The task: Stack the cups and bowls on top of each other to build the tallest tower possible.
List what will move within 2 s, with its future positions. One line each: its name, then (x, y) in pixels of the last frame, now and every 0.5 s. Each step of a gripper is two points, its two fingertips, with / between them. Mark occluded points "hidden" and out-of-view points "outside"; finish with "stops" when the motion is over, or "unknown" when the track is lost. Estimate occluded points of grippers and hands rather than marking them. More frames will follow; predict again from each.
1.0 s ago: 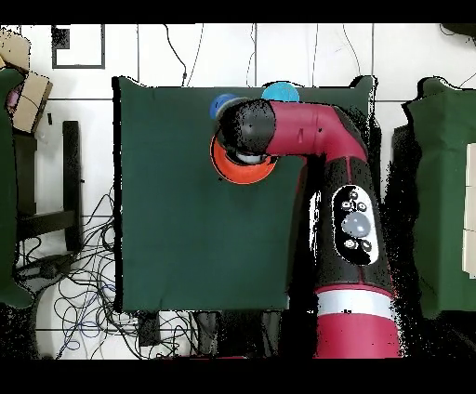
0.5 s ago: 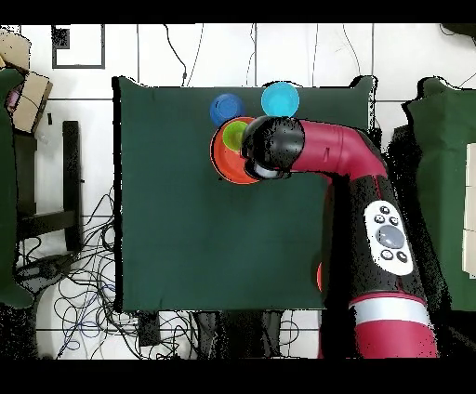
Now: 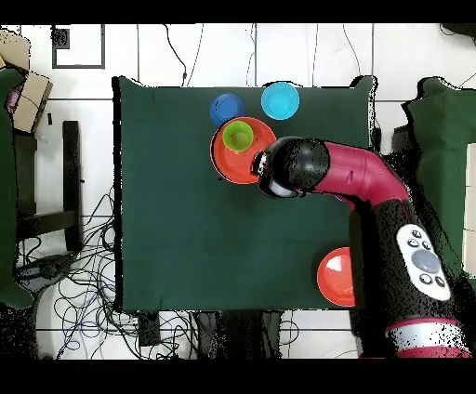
gripper: (263, 166)/(278, 171) (281, 188)/(296, 195) (299, 211)/(315, 215) (282, 215)/(297, 214) (288, 231)/(303, 230)

